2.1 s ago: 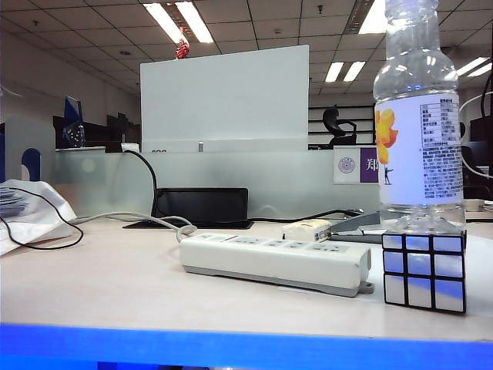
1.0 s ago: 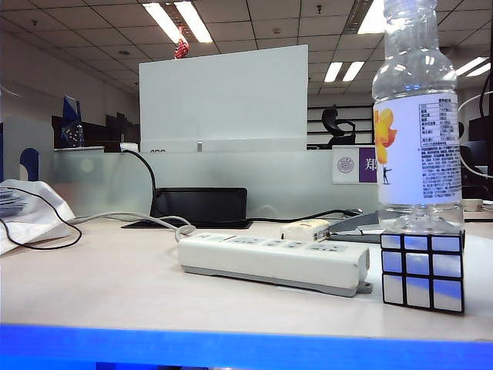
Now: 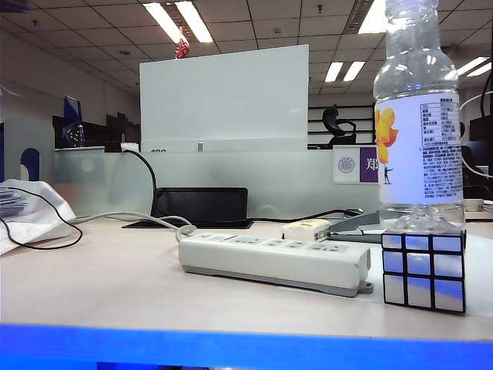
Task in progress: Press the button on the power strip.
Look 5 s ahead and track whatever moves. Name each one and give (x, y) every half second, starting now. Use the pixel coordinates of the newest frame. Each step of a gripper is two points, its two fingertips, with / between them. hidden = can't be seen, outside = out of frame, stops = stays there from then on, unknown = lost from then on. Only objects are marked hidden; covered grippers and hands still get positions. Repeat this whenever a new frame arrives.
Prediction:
robot's left gripper: (33, 9)/(33, 9) (132, 80)/(132, 80) (177, 178)/(177, 178) (204, 210)/(204, 210) (220, 215)/(220, 215) (224, 238)/(224, 238) (233, 234)/(233, 234) (240, 245)/(240, 245) (232, 247)/(232, 247) (225, 250)/(225, 250) (219, 253)/(219, 253)

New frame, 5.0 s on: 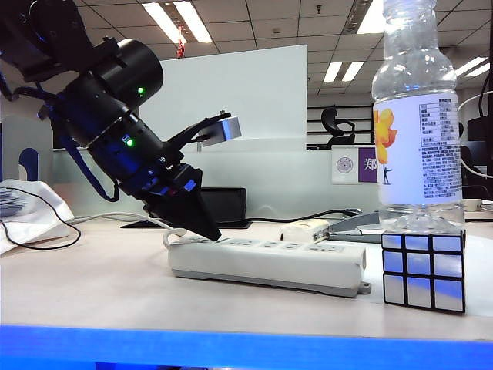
mirror puzzle cube: (424, 271) (424, 271) (424, 271) (424, 271) (424, 271) (424, 271) (424, 271) (424, 271) (426, 271) (439, 271) (443, 271)
clear plastic bottle: (419, 129) (419, 129) (419, 129) (419, 129) (419, 129) (419, 129) (419, 129) (419, 129) (420, 129) (433, 129) (436, 129)
white paper sheet: (408, 273) (408, 273) (408, 273) (408, 273) (408, 273) (408, 273) (408, 273) (408, 273) (409, 273) (418, 273) (420, 273)
robot's left gripper: (219, 253)/(219, 253) (224, 247)/(224, 247) (214, 220)/(214, 220) (209, 223)/(209, 223) (209, 224)/(209, 224) (204, 233)/(204, 233) (206, 234)/(206, 234) (207, 236)/(207, 236) (210, 247)/(210, 247) (221, 255)/(221, 255) (219, 257)/(219, 257)

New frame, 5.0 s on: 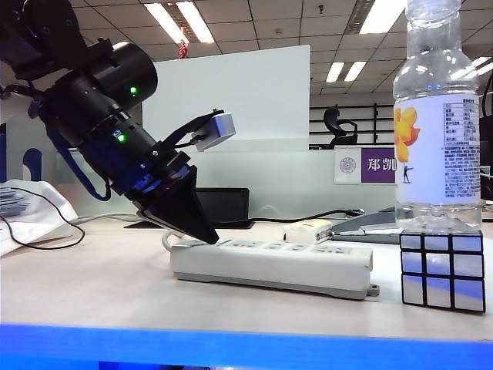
robot's left gripper: (219, 257)/(219, 257) (219, 256)/(219, 256) (215, 220)/(215, 220) (209, 233)/(209, 233) (216, 229)/(216, 229) (224, 247)/(224, 247) (219, 251)/(219, 251) (219, 162)/(219, 162) (166, 33)/(166, 33) outside outside

